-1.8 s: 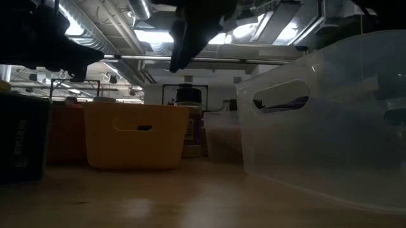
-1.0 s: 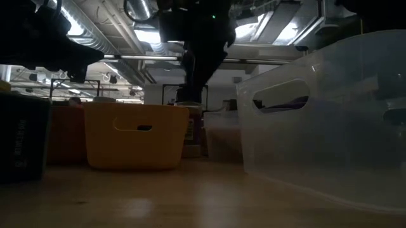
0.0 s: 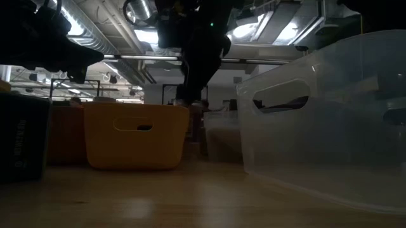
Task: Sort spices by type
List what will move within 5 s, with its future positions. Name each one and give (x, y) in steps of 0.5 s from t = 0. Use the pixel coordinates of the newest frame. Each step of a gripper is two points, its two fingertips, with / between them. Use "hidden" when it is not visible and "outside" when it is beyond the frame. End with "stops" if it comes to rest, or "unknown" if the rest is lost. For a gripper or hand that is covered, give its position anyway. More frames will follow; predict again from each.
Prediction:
brown spice bottle with black cap: (189, 112) (206, 84) (222, 100) (227, 118) (230, 127) stops
robot's left gripper: (103, 59)/(103, 59) (103, 59)/(103, 59) (103, 59)/(103, 59) (103, 59)/(103, 59) (103, 59)/(103, 59) (105, 39)/(105, 39) (108, 32)/(107, 30) (123, 21)/(122, 12) (170, 55)/(174, 50) (183, 79)/(187, 76) (176, 99)/(181, 98)
robot's right gripper: (185, 98)/(185, 101) (208, 66)/(208, 70) (223, 81)/(227, 83) (221, 104)/(224, 105) (220, 112)/(224, 113) (221, 112)/(226, 113) (227, 94)/(231, 96) (232, 58)/(236, 63) (248, 33)/(247, 43) (272, 36)/(266, 46) (271, 59)/(267, 69)

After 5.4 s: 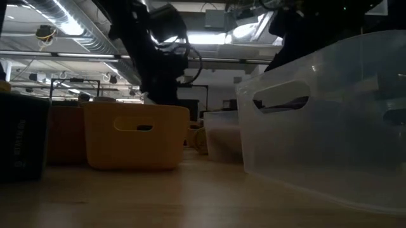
robot's left gripper: (174, 116)/(178, 117) (173, 116)/(177, 118) (174, 110)/(179, 111) (166, 110)/(161, 114) (164, 114)/(157, 118) (163, 124)/(153, 130) (160, 131)/(147, 136) (161, 140)/(148, 145) (159, 146)/(148, 149) (157, 147)/(156, 147) (169, 131)/(169, 131)
robot's right gripper: (263, 73)/(260, 83) (268, 84)/(265, 92) stops

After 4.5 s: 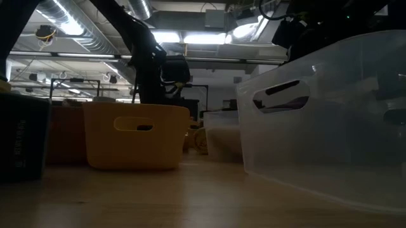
robot's left gripper: (157, 147)/(156, 147) (169, 131)/(169, 131) (154, 108)/(154, 108) (122, 112)/(121, 112) (116, 109)/(114, 111) (95, 91)/(98, 89) (98, 90)/(100, 88) (103, 92)/(104, 91) (102, 94)/(105, 91) (97, 96)/(101, 92) (106, 99)/(110, 93)

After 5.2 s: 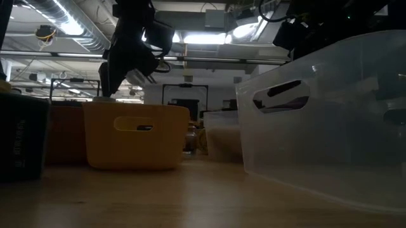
herb jar with white lid: (104, 129) (104, 129) (104, 122) (104, 115) (102, 104) (87, 81) (78, 77) (77, 100) (82, 118) stops
robot's left gripper: (106, 99)/(111, 94) (103, 103)/(108, 100) (96, 114)/(101, 112) (97, 114)/(100, 113) (103, 86)/(106, 82) (87, 64)/(89, 55) (91, 67)/(90, 58) (80, 90)/(77, 84) (86, 99)/(82, 91) (88, 97)/(88, 86) (106, 88)/(109, 74)

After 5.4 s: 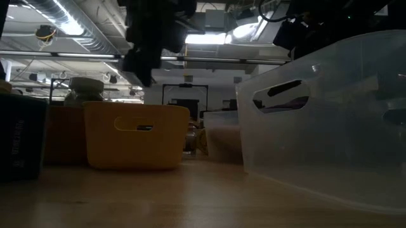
dark rectangular spice tin: hidden hidden hidden hidden (169, 120) (168, 100) (162, 97) (152, 115) (149, 128) stops
robot's left gripper: (150, 86)/(157, 70) (169, 97)/(178, 90) (174, 112)/(183, 109) (166, 127)/(174, 125) (168, 123)/(172, 122) (173, 88)/(175, 85) (162, 78)/(161, 72) (158, 109)/(157, 105) (155, 118)/(153, 115) (167, 107)/(166, 98) (133, 71)/(136, 57)

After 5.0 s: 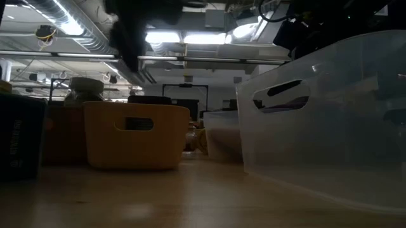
dark green spice tin with white lettering: (14, 137) (14, 137) (14, 137) (13, 137) (12, 137) (12, 137) (13, 137) (8, 105) (35, 41) (107, 9) (159, 23)
robot's left gripper: (133, 71)/(136, 57) (10, 20)/outside outside outside outside outside outside outside outside outside (134, 18)/(136, 3)

